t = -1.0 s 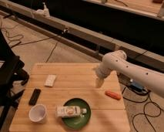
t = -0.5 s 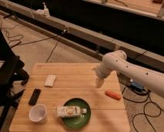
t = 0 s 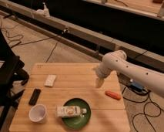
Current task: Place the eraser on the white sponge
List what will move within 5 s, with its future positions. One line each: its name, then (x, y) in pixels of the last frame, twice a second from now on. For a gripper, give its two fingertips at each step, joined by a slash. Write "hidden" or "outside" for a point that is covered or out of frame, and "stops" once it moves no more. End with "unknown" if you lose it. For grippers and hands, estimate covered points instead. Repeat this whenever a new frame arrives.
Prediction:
robot's right gripper: (97, 87)/(93, 71) (97, 87)/(93, 71) (97, 87)/(93, 71) (93, 88)/(86, 73) (83, 87)/(74, 76) (72, 87)/(62, 77) (64, 90)/(52, 81) (58, 93)/(45, 85) (58, 93)/(45, 85) (56, 92)/(43, 84) (48, 89)/(33, 84)

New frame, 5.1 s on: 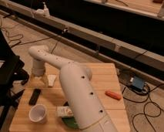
black rectangular eraser: (35, 97) (35, 97) (35, 97) (35, 97) (36, 97) (36, 96) (37, 91) (40, 85) (44, 79) (46, 78) (48, 78)
robot's right gripper: (46, 89)/(31, 84) (44, 92)/(28, 89) (43, 96)/(27, 93) (43, 98)/(27, 94) (42, 98)/(32, 95) (39, 96)/(38, 95) (40, 91)/(40, 90) (46, 81)/(45, 81) (50, 77)/(49, 76) (51, 77)/(50, 76) (55, 81)/(50, 74)

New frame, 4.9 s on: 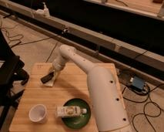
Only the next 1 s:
black rectangular eraser: (48, 78) (50, 79) (51, 79)
robot's right gripper: (54, 80)/(49, 74) (58, 84)/(50, 72) (59, 83)/(51, 72)

